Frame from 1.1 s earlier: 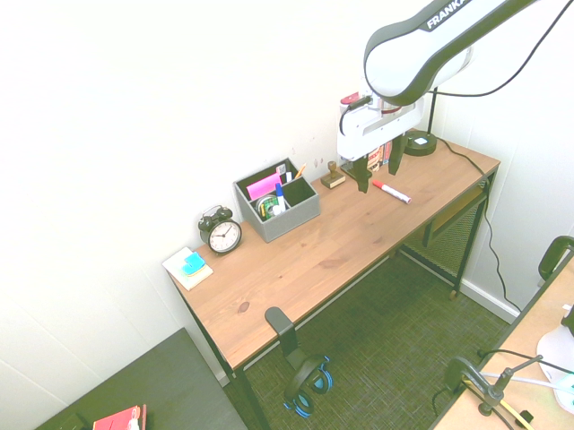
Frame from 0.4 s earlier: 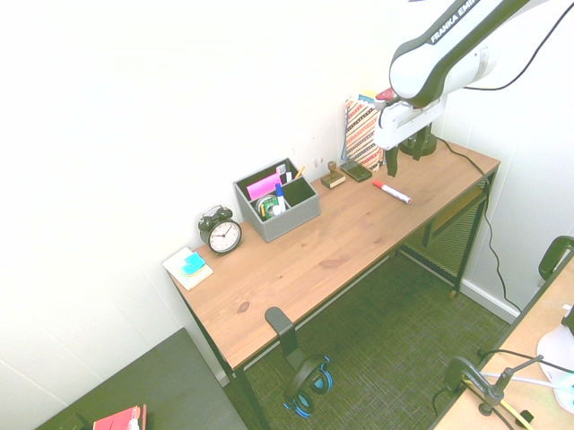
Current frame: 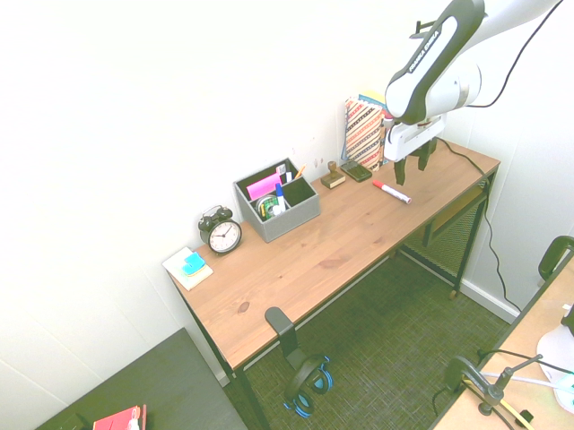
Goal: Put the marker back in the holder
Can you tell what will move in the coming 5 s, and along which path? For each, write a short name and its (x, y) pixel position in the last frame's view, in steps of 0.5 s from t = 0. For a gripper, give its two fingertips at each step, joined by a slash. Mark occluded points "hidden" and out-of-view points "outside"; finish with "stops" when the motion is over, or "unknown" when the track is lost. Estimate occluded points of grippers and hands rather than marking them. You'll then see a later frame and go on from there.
white marker with red cap: (392, 192) (392, 192) (392, 192) (393, 192) (394, 193) (372, 174) (333, 184) (302, 195) stops
robot gripper: (401, 185)/(422, 170) (401, 198)/(422, 185) (398, 204)/(414, 193) (398, 203)/(410, 194) (400, 201)/(407, 195) (376, 180)/(384, 175) (330, 187)/(340, 185) (298, 196)/(307, 196) (297, 196)/(306, 195) (302, 192)/(314, 195) (313, 178)/(341, 177)

